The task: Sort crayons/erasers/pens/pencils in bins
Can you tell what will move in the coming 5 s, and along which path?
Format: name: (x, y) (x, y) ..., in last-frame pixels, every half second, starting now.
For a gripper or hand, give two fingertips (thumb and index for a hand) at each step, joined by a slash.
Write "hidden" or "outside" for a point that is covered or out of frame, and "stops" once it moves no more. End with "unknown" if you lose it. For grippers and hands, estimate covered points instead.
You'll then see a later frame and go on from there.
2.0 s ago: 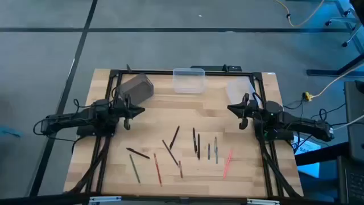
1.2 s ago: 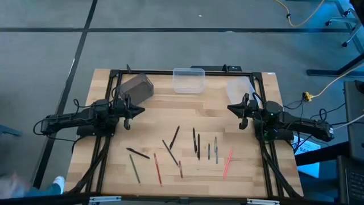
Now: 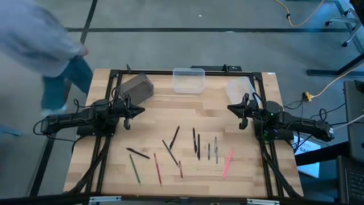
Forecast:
human hand on the left: (86, 49)/(88, 53) (112, 37)/(113, 42) (144, 18)/(143, 23) (175, 13)/(174, 18) (207, 8)/(205, 12) (231, 15)/(229, 20) (245, 23)/(242, 28) (256, 23)/(253, 28) (256, 10)/(253, 15) (240, 9)/(237, 14) (227, 7)/(224, 11)
human hand on the right: outside outside outside outside outside (262, 4)/(264, 7) (287, 18)/(290, 22) (297, 39)/(299, 43) (289, 48)/(292, 52) outside outside
robot's left gripper: (145, 110)/(145, 110) (145, 110)/(145, 110) (145, 110)/(145, 110) (145, 110)/(145, 110) (145, 110)/(145, 110) (145, 110)/(145, 110) (145, 109)/(145, 110) (143, 102)/(143, 103) (143, 101)/(143, 101) (141, 97)/(142, 97) (141, 95)/(142, 97)
robot's right gripper: (227, 108)/(228, 106) (228, 108)/(228, 106) (227, 108)/(228, 106) (227, 108)/(228, 106) (227, 108)/(228, 106) (228, 108)/(228, 106) (228, 105)/(229, 104) (229, 103)/(230, 102) (228, 102)/(229, 99) (227, 98)/(230, 94) (227, 96)/(230, 92)

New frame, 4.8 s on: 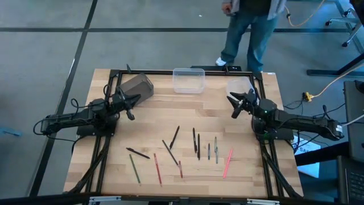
human hand on the left: (230, 8)/(227, 13) (224, 5)/(221, 10) outside (184, 9)/(182, 13) outside outside outside outside outside outside outside
human hand on the right: outside outside (240, 50)/(243, 54) (192, 53)/(196, 57) (157, 48)/(160, 52) (133, 54)/(136, 58) (81, 68)/(85, 71) (61, 86)/(65, 90) outside (31, 173)/(36, 176) outside
robot's left gripper: (141, 95)/(141, 96) (142, 95)/(143, 97) (142, 94)/(143, 97) (144, 97)/(145, 100) (143, 97)/(145, 100) (143, 97)/(145, 100) (145, 100)/(147, 103) (148, 102)/(150, 106) (150, 105)/(152, 108) (152, 106)/(154, 110) (154, 107)/(155, 111)
robot's right gripper: (227, 97)/(230, 93) (225, 96)/(227, 92) (222, 98)/(225, 94) (219, 99)/(221, 95) (214, 99)/(217, 95) (210, 100)/(212, 96) (209, 98)/(211, 93) stops

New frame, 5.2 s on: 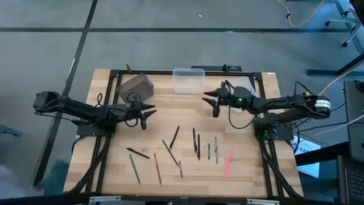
black pen: (175, 137) (175, 137) (175, 137) (175, 137) (175, 137) (175, 135) (173, 129) (170, 124) (174, 122) (182, 120) (191, 116)
robot's left gripper: (156, 107)/(157, 110) (161, 113)/(162, 117) (161, 122)/(162, 126) (159, 131)/(160, 135) (158, 130)/(158, 134) (158, 124)/(160, 128) (154, 120)/(155, 124) (153, 122)/(154, 126) (154, 126)/(155, 130) (156, 130)/(158, 133) (163, 129)/(165, 133)
robot's right gripper: (202, 99)/(203, 94) (189, 111)/(189, 105) (178, 125)/(177, 117) (174, 138)/(172, 131) (178, 140)/(177, 134) (179, 135)/(178, 134) (172, 127)/(172, 126) (171, 124)/(171, 123) (177, 123)/(177, 122) (183, 120)/(183, 119) (193, 118)/(194, 116)

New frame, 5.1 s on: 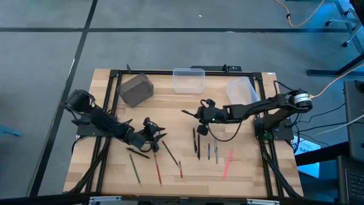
black pen: (193, 116) (202, 111) (193, 121) (193, 123) (193, 124) (188, 119) (166, 100) (146, 88) hidden hidden hidden
robot's left gripper: (166, 129)/(168, 134) (170, 128)/(172, 133) (176, 121)/(177, 128) (187, 118)/(186, 124) (188, 119)/(188, 123) (185, 118)/(185, 118) (161, 100)/(162, 101) (138, 91)/(138, 91) (131, 92)/(132, 93) (132, 94)/(132, 94) (137, 92)/(137, 93)
robot's right gripper: (195, 117)/(196, 115) (204, 112)/(205, 110) (195, 122)/(195, 120) (193, 125)/(194, 123) (194, 125)/(194, 124) (193, 122)/(195, 118) (201, 113)/(204, 108) (205, 114)/(208, 110) (207, 115)/(209, 110) (210, 117)/(210, 113) (215, 117)/(215, 113)

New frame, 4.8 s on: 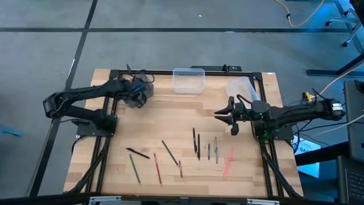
robot's left gripper: (136, 93)/(136, 93) (137, 93)/(137, 94) (135, 94)/(136, 95) (131, 96)/(132, 96) (131, 94)/(132, 95) (131, 93)/(133, 95) (131, 93)/(133, 94) (142, 93)/(144, 95) (173, 118)/(174, 122) (193, 125)/(195, 129) (194, 127)/(198, 131)

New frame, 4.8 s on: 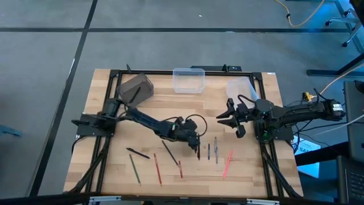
black pen: (195, 140) (188, 140) (182, 141) (176, 139) (164, 127) (154, 115) (149, 109) hidden (138, 92) (137, 93) (137, 95)
human hand on the left: outside outside outside outside outside outside (43, 77)/(50, 80) (76, 47)/(81, 51) (106, 27)/(110, 31) (146, 16)/(150, 20) (187, 4)/(190, 7)
human hand on the right: outside outside outside outside outside outside (17, 35)/(37, 45) (46, 8)/(63, 16) (71, 9)/(83, 17) outside outside
robot's left gripper: (194, 128)/(197, 132) (191, 130)/(195, 133) (185, 133)/(188, 137) (182, 135)/(183, 137) (170, 122)/(170, 123) (160, 106)/(160, 106) (152, 102)/(152, 102) (144, 89)/(144, 89) (139, 84)/(140, 84) (136, 82)/(139, 84) (148, 85)/(151, 88)

